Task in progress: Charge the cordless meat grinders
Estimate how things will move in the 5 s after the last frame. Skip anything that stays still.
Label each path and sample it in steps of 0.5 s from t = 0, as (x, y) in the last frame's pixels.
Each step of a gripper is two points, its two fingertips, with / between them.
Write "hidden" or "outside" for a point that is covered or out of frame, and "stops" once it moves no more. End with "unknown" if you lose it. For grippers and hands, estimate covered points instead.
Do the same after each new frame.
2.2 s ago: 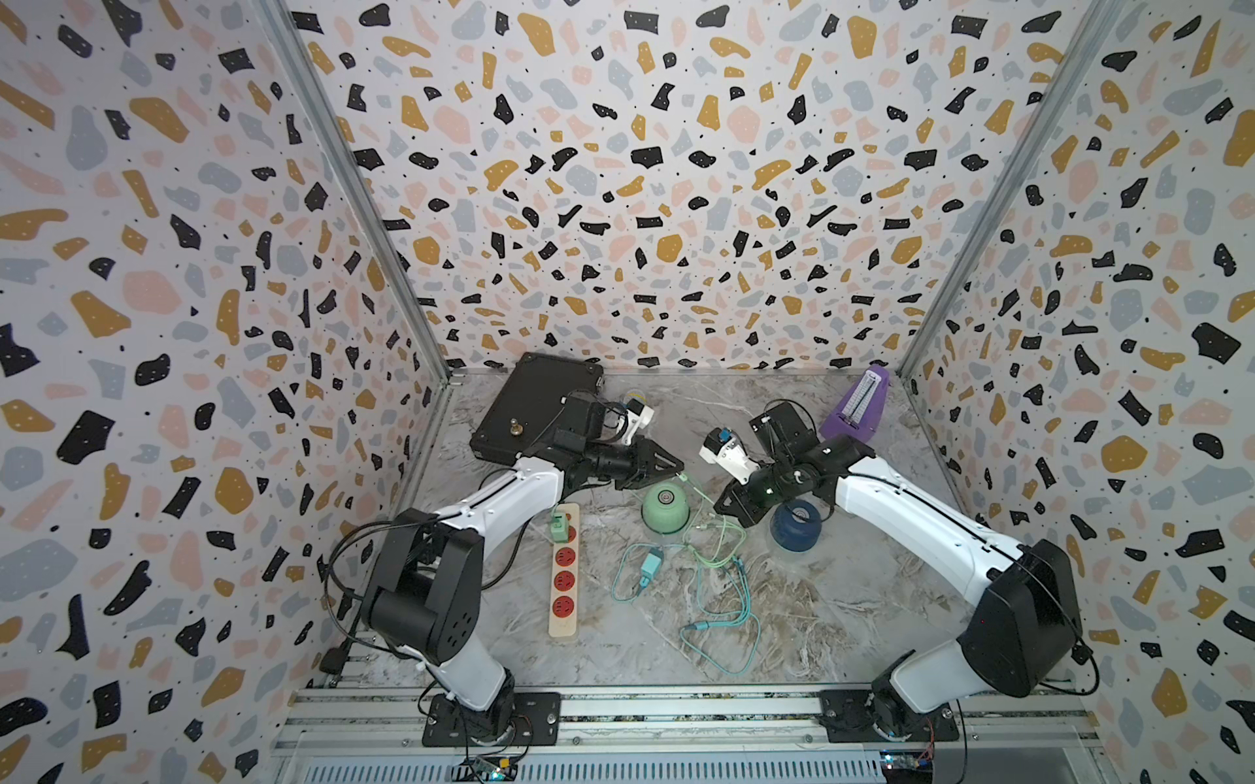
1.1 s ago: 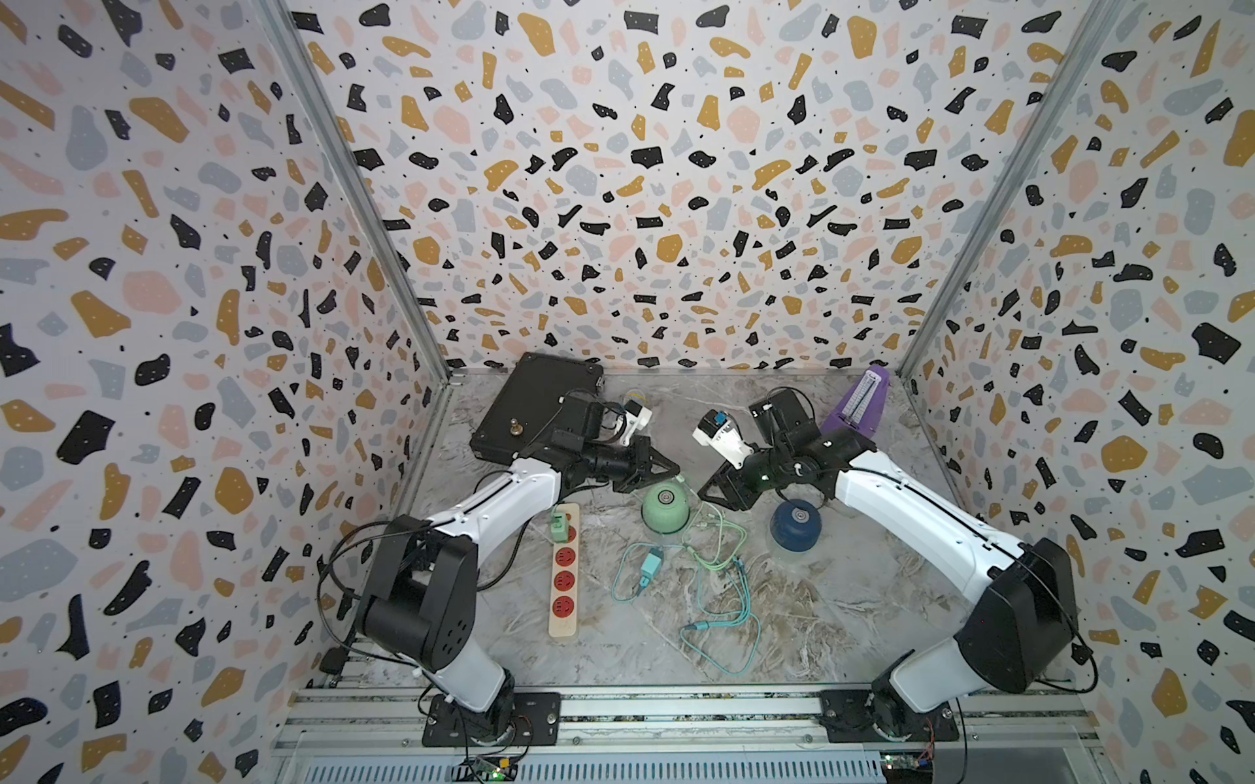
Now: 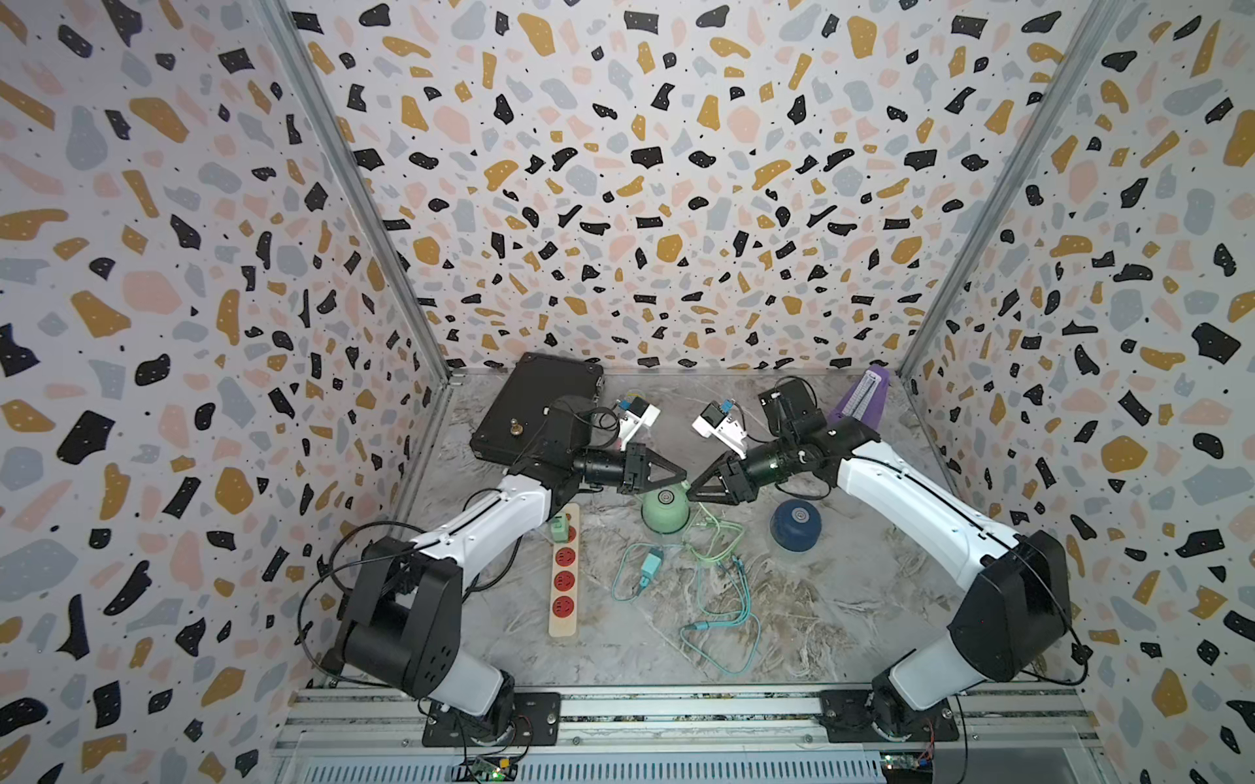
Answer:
light green charging cable: (714, 535) (714, 535) (715, 540) (718, 550) (720, 555) (720, 557) stops
left gripper: (688, 472)/(684, 480) (687, 474)/(683, 482) (678, 480)/(673, 489) (662, 491)/(654, 501) (679, 507)/(665, 521) (686, 505)/(665, 518) (687, 514)/(663, 524) (688, 519)/(663, 527) (688, 509)/(667, 517) (688, 507)/(675, 516) (688, 509)/(678, 518)
right gripper: (686, 492)/(690, 500) (688, 492)/(692, 500) (696, 500)/(700, 508) (711, 516)/(715, 522) (722, 520)/(726, 526) (722, 525)/(726, 531) (721, 525)/(725, 530) (714, 534)/(718, 540) (714, 531)/(718, 537) stops

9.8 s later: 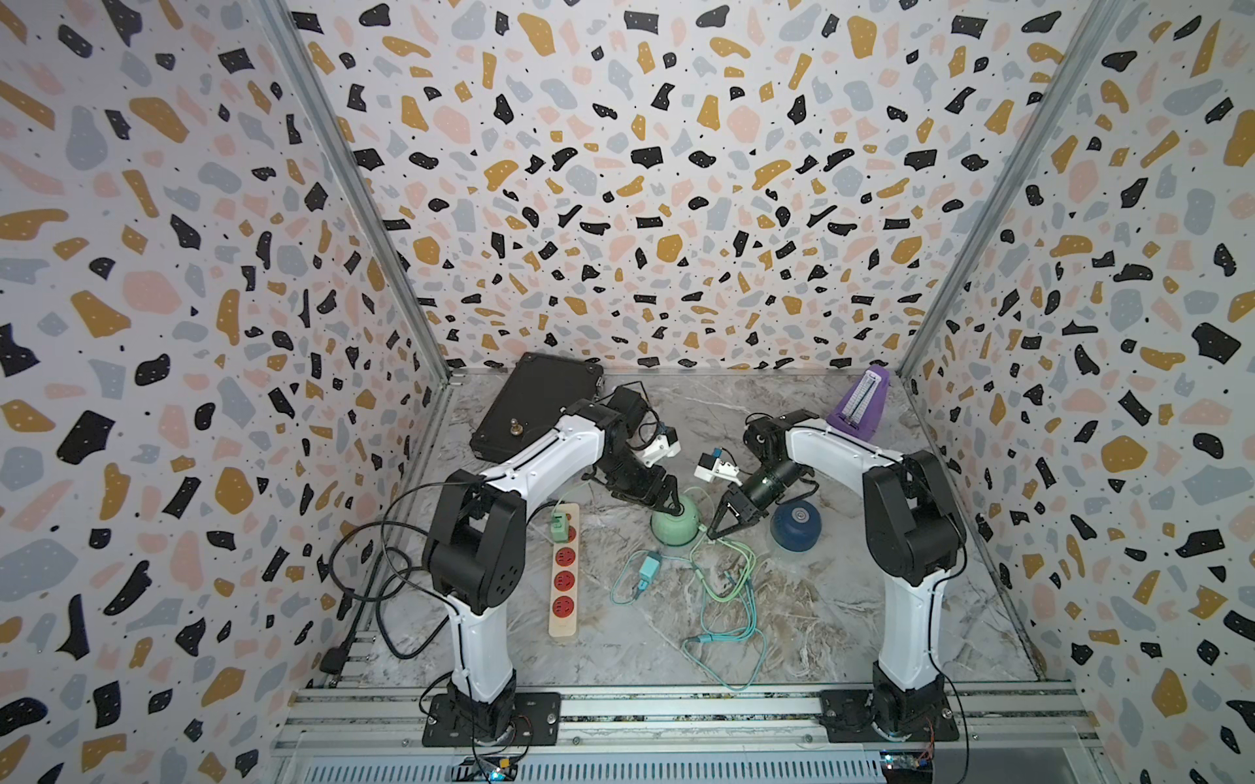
left gripper: (684, 508)/(673, 515) (686, 508)/(673, 515) (695, 496)/(665, 505) (698, 480)/(631, 500) (697, 488)/(631, 518) (697, 491)/(634, 525) (693, 504)/(635, 532) (690, 505)/(635, 519) (680, 511)/(622, 517) (685, 507)/(625, 515) (692, 497)/(630, 514)
right gripper: (706, 535)/(710, 541) (722, 534)/(726, 539) (736, 529)/(740, 535) (739, 527)/(743, 533) (736, 526)/(740, 532) (735, 525)/(739, 531) (735, 525)/(739, 531) (728, 531)/(732, 537) (712, 539)/(716, 545) (703, 543)/(707, 549) (701, 543)/(705, 549)

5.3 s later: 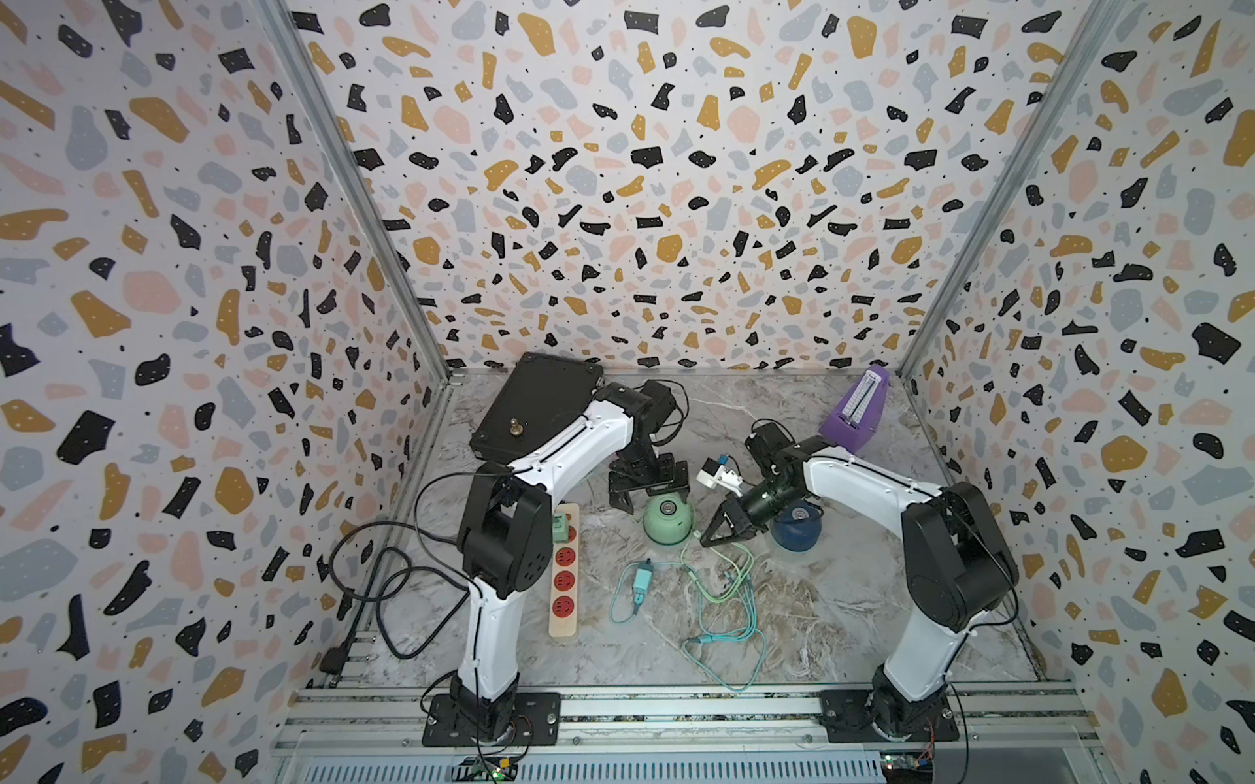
right gripper: (700, 543)/(704, 549) (694, 541)/(698, 547) (688, 539)/(692, 545) (684, 539)/(687, 545) (682, 539)/(686, 545) stops

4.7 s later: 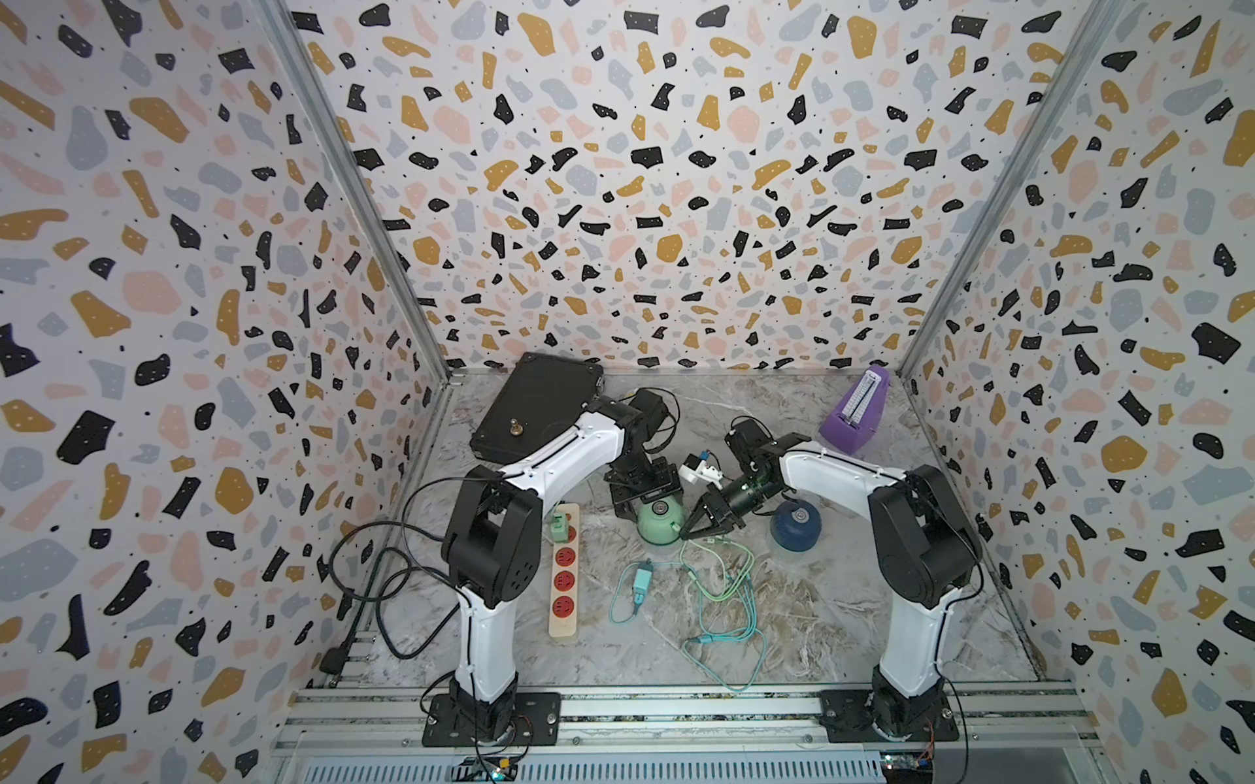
green meat grinder: (659, 519) (655, 514) (655, 512) (655, 511) (653, 510) (654, 510) (656, 511) (652, 504) (638, 478) (637, 468) (633, 469)
light green charging cable: (718, 570) (716, 568) (716, 566) (715, 566) (714, 564) (714, 564) (714, 564) (712, 558) (685, 527) (681, 510) (679, 510)
left gripper: (682, 500)/(630, 521) (680, 496)/(625, 515) (678, 494)/(625, 514) (678, 494)/(625, 513) (678, 492)/(624, 509) (679, 492)/(624, 508) (682, 494)/(627, 511) (675, 485)/(623, 504) (657, 456)/(611, 485) (653, 442)/(608, 478) (652, 442)/(605, 475)
right gripper: (678, 535)/(682, 541) (675, 529)/(678, 535) (673, 527)/(677, 533) (672, 525)/(676, 531) (669, 525)/(673, 531) (671, 520)/(675, 526) (680, 503)/(689, 511) (711, 486)/(722, 494) (737, 484)/(748, 492) (745, 489)/(756, 497) (748, 494)/(758, 502)

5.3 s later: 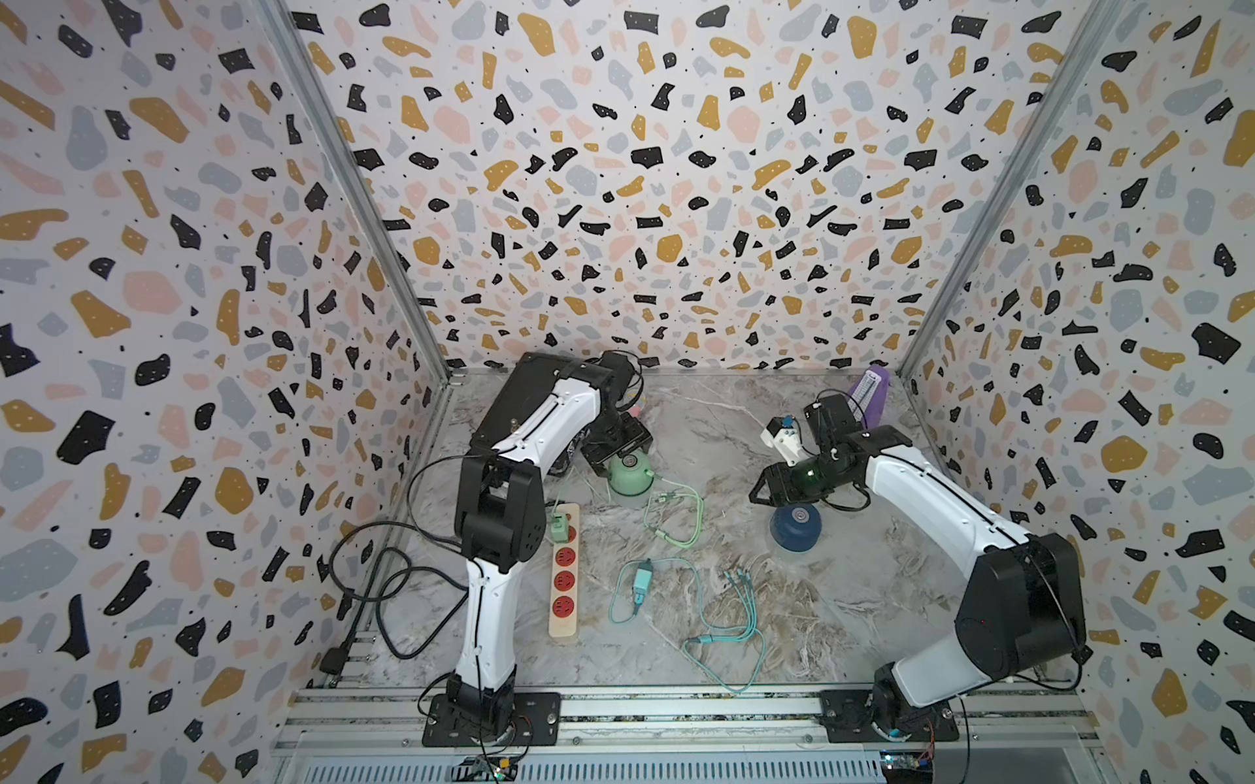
teal charger plug: (641, 582) (641, 582) (641, 582) (641, 582) (641, 582) (641, 582) (646, 583) (655, 578) (657, 549) (655, 538) (653, 533)
left gripper: (651, 445)/(602, 474) (655, 445)/(598, 474) (650, 427)/(602, 447) (630, 450)/(602, 465) (604, 508)/(595, 525) (592, 540)/(589, 558) (592, 550)/(589, 567) (599, 549)/(597, 566) (624, 541)/(621, 552) (642, 550)/(638, 560) (655, 563)/(651, 572)
right gripper: (749, 496)/(759, 504) (746, 496)/(758, 504) (748, 495)/(759, 504) (724, 512)/(736, 524) (682, 543)/(693, 557) (646, 562)/(661, 577) (636, 569)/(652, 584) (647, 564)/(661, 580) (649, 535)/(664, 551) (646, 525)/(665, 542) (643, 521)/(665, 539)

